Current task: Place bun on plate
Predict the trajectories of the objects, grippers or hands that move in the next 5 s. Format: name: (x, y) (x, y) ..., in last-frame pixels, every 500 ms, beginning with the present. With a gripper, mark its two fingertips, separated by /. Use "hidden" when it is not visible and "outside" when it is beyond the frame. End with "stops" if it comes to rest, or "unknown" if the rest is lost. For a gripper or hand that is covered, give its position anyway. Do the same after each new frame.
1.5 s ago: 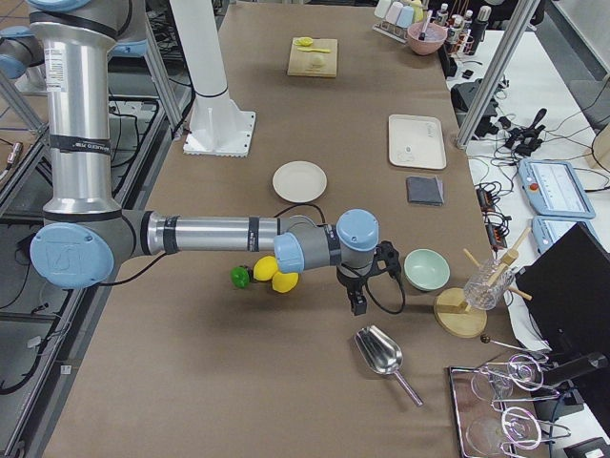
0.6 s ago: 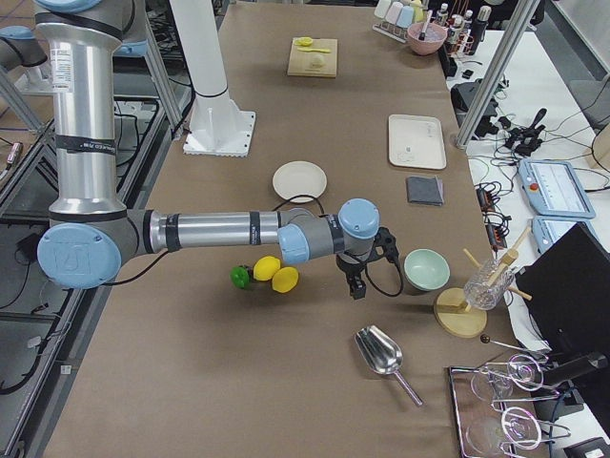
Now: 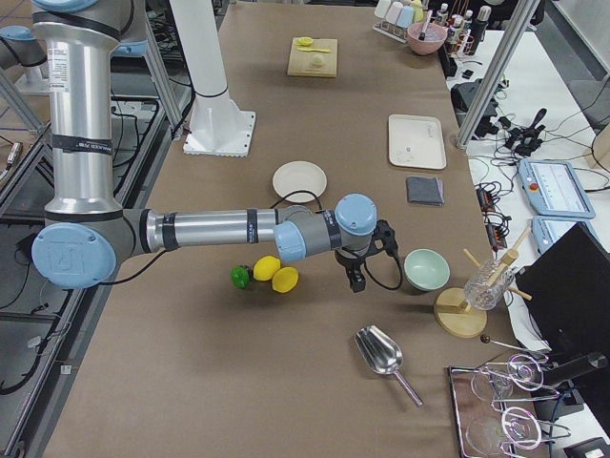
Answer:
round cream plate: (299, 181) (299, 181) (299, 181) (299, 181) (299, 181) (299, 181) (300, 179) (306, 166) (311, 154) (316, 142) (320, 138)
robot's left gripper: outside outside/(334, 0) outside outside outside/(335, 1) outside/(335, 3) outside/(337, 3) outside/(338, 2) outside/(337, 4) (332, 21)/(336, 28) (322, 44)/(325, 51)
robot's right gripper: (342, 255)/(353, 285) (341, 251)/(351, 281) (340, 249)/(351, 279) (339, 217)/(345, 245) (331, 185)/(332, 208) (312, 190)/(313, 204) (302, 194)/(304, 205) (300, 202)/(301, 204) (304, 189)/(304, 190) (316, 156)/(316, 157) (323, 151)/(323, 152)

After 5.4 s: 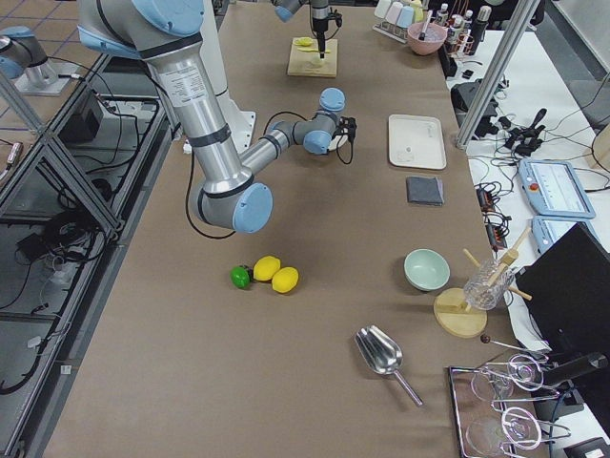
small pale bun: (317, 60) (317, 60) (320, 62) (323, 64) (326, 66) (325, 85) (325, 107) (324, 129) stops
robot's left gripper: (317, 54)/(318, 61) (315, 59)/(315, 66) (315, 62)/(315, 66) (317, 64)/(317, 67) (327, 74)/(328, 76) (326, 102)/(328, 105) (324, 127)/(326, 130) (320, 132)/(323, 137) (323, 126)/(328, 134) (346, 80)/(349, 90) (363, 21)/(360, 31)
robot's right gripper: (323, 150)/(323, 151) (323, 150)/(323, 151) (322, 148)/(322, 152) (324, 139)/(323, 158) (333, 147)/(332, 167) (343, 179)/(345, 202) (340, 209)/(344, 234) (338, 214)/(342, 238) (338, 213)/(342, 237) (346, 212)/(351, 238) (348, 223)/(353, 250)

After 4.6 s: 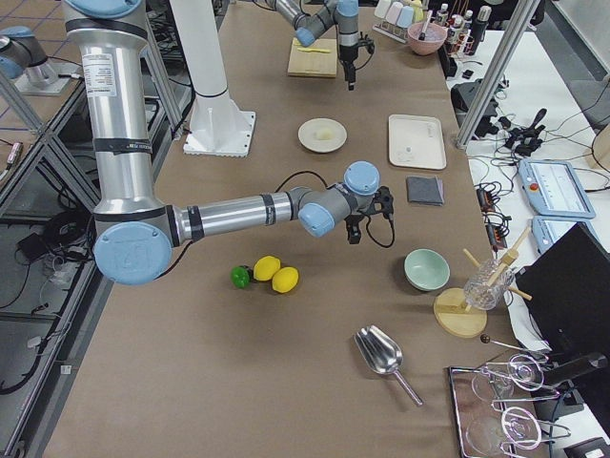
robot's left gripper: (349, 74)/(351, 84) (363, 18)/(359, 27) (356, 7)/(352, 15) (355, 3)/(351, 11) (356, 3)/(352, 11) (357, 4)/(353, 11) (359, 3)/(355, 9) outside/(351, 7) stops
robot's right gripper: (346, 213)/(351, 239) (348, 225)/(353, 252) (348, 245)/(355, 274) (351, 257)/(359, 286) (351, 263)/(361, 292) (352, 260)/(361, 290) (351, 259)/(359, 289) (350, 253)/(358, 283) (350, 251)/(358, 281) stops

